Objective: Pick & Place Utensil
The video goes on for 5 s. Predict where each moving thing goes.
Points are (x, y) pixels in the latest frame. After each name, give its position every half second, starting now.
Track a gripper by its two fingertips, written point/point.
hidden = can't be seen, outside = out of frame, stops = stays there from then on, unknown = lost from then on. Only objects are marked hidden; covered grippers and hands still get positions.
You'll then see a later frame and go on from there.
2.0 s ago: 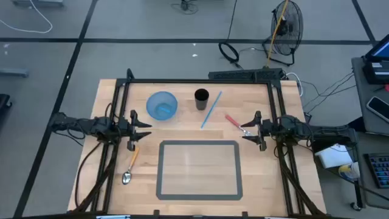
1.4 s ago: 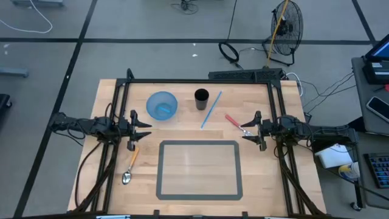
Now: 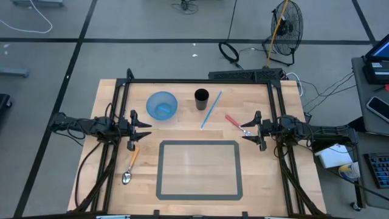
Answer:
robot's left gripper: (152, 127)/(151, 133) (152, 127)/(151, 133) (151, 126)/(151, 132) (140, 115)/(137, 120) (143, 114)/(141, 118) (143, 109)/(142, 112) (143, 108)/(143, 111) (154, 117)/(154, 121) (159, 121)/(159, 122) (158, 119)/(160, 125) (164, 116)/(166, 123)
robot's right gripper: (241, 138)/(240, 128) (242, 137)/(240, 127) (245, 119)/(243, 116) (249, 106)/(249, 105) (245, 114)/(245, 111) (244, 119)/(243, 116) (244, 117)/(244, 117) (248, 112)/(248, 111) (248, 113)/(247, 112) (247, 112)/(247, 110) (246, 111)/(246, 107)

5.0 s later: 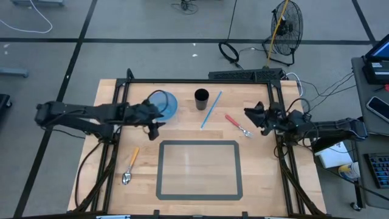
blue plastic bowl: (162, 106) (162, 106) (162, 106) (162, 106) (162, 106) (162, 106) (162, 105) (160, 106) (158, 107) (158, 111) (161, 119)
robot's left gripper: (164, 116)/(166, 123) (164, 112)/(166, 118) (159, 118)/(161, 124) (158, 115)/(161, 121) (159, 116)/(161, 122) (161, 117)/(162, 123) (159, 117)/(161, 122) (160, 119)/(160, 120) (160, 121)/(160, 121) (161, 124)/(161, 124) (164, 132)/(164, 132)
robot's right gripper: (246, 111)/(246, 107) (233, 112)/(234, 108) (222, 118)/(223, 113) (223, 121)/(224, 117) (221, 119)/(222, 115) (220, 122)/(221, 117) stops

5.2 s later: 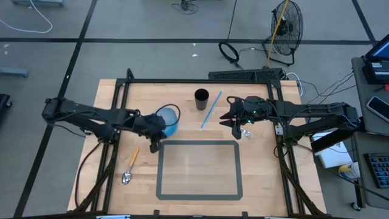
blue plastic bowl: (162, 122) (172, 137) (180, 152) (184, 159) (185, 161) (186, 164) (187, 167) (188, 169) (188, 169) (187, 165) (187, 165)
robot's left gripper: (167, 138)/(167, 138) (174, 151)/(174, 151) (186, 168)/(186, 168) (188, 175)/(188, 175) (190, 178)/(190, 178) (190, 181)/(190, 183) (189, 183)/(189, 184) (187, 186)/(187, 187) (185, 185)/(186, 188) (186, 181)/(187, 186) (187, 182)/(188, 187)
robot's right gripper: (219, 122)/(220, 118) (219, 125)/(220, 121) (225, 126)/(224, 121) (238, 125)/(237, 120) (242, 125)/(241, 121) stops

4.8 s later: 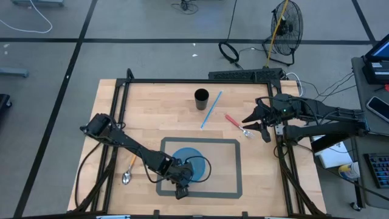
robot's left gripper: (187, 182)/(188, 187) (187, 181)/(189, 188) (186, 179)/(189, 187) (187, 161)/(190, 169) (170, 136)/(172, 141) (149, 130)/(151, 134) (138, 132)/(141, 135) (137, 140)/(141, 143) (131, 146)/(136, 148) (131, 154)/(140, 157) (129, 154)/(137, 156)
robot's right gripper: (243, 126)/(242, 122) (243, 126)/(242, 122) (243, 126)/(242, 122) (241, 128)/(240, 124) (238, 129)/(237, 124) (229, 119)/(228, 116) (226, 121)/(227, 118) (234, 121)/(236, 118) (233, 117)/(235, 114) (231, 117)/(233, 114) (230, 116)/(231, 113)

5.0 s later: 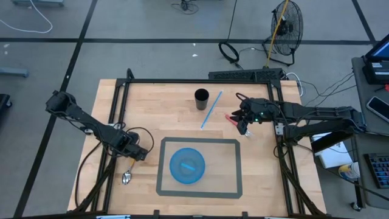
orange-handled spoon: (131, 166) (129, 166) (128, 166) (129, 165) (134, 162) (139, 159) (146, 153) (154, 150) stops
robot's left gripper: (129, 154)/(137, 156) (130, 155)/(134, 156) (131, 154)/(134, 155) (132, 153)/(135, 154) (137, 151)/(139, 151) (144, 147)/(145, 147) (150, 142)/(152, 142) (154, 134)/(154, 135) (155, 141)/(158, 146) (155, 148)/(158, 152) (154, 148)/(155, 149)

